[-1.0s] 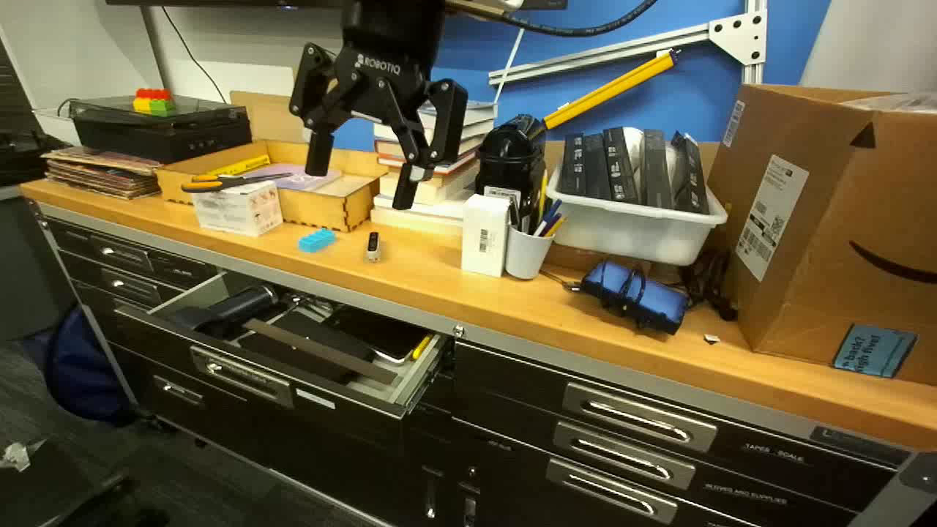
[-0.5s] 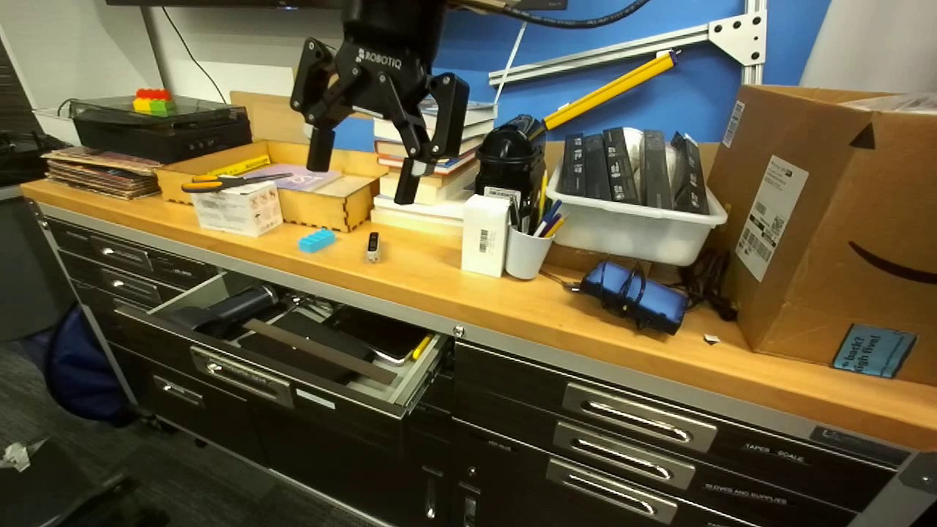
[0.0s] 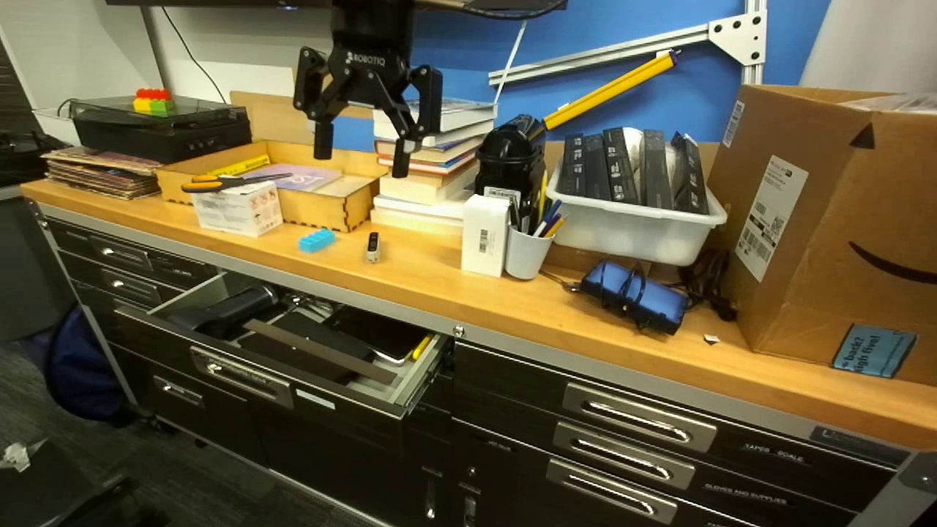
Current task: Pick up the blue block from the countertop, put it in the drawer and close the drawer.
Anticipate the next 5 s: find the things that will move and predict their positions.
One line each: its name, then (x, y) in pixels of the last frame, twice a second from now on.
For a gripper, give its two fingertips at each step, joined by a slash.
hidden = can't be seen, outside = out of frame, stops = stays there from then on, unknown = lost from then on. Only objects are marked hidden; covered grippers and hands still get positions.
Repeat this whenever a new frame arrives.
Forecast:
blue block: (316, 240) (316, 240) (316, 240) (317, 240) (321, 242) (326, 244) (329, 251) (322, 289) (315, 327) (308, 353) (307, 359)
gripper: (400, 179)/(328, 163) (363, 189)/(308, 183) (332, 220)/(285, 215) (311, 229)/(270, 225) (326, 239)/(289, 237) (335, 244)/(314, 242) (347, 251)/(333, 250) (360, 292)/(345, 289) (329, 360)/(313, 356) (320, 354)/(304, 351) (321, 339)/(288, 335)

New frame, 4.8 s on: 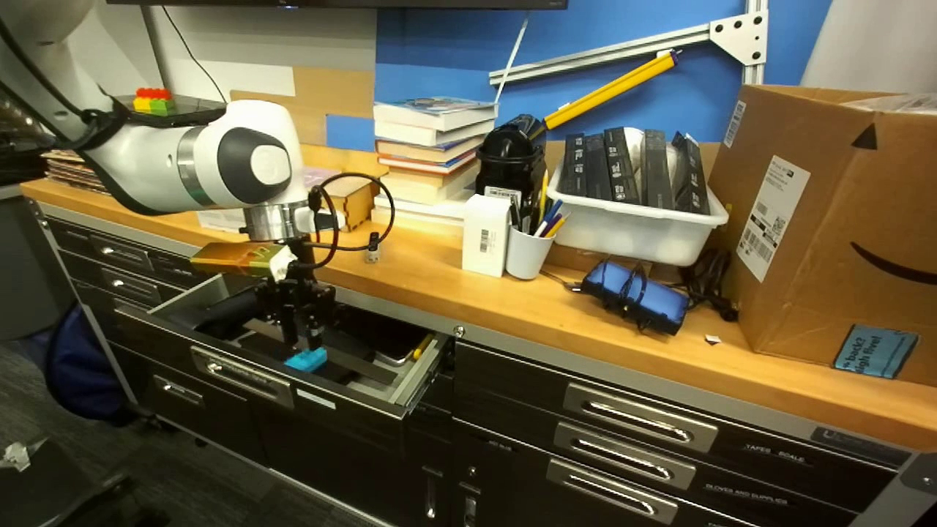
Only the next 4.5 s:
black drawer with metal handle: (286, 351) (286, 351) (286, 351) (286, 351) (286, 351) (296, 344) (315, 331) (336, 317) stops
gripper: (316, 347)/(295, 345) (334, 305)/(285, 299) (339, 317)/(286, 307) (335, 357)/(282, 346) (332, 381)/(283, 364) (327, 412)/(280, 393) (350, 387)/(311, 367) (366, 358)/(335, 337) (361, 365)/(332, 344) (297, 373)/(260, 349)

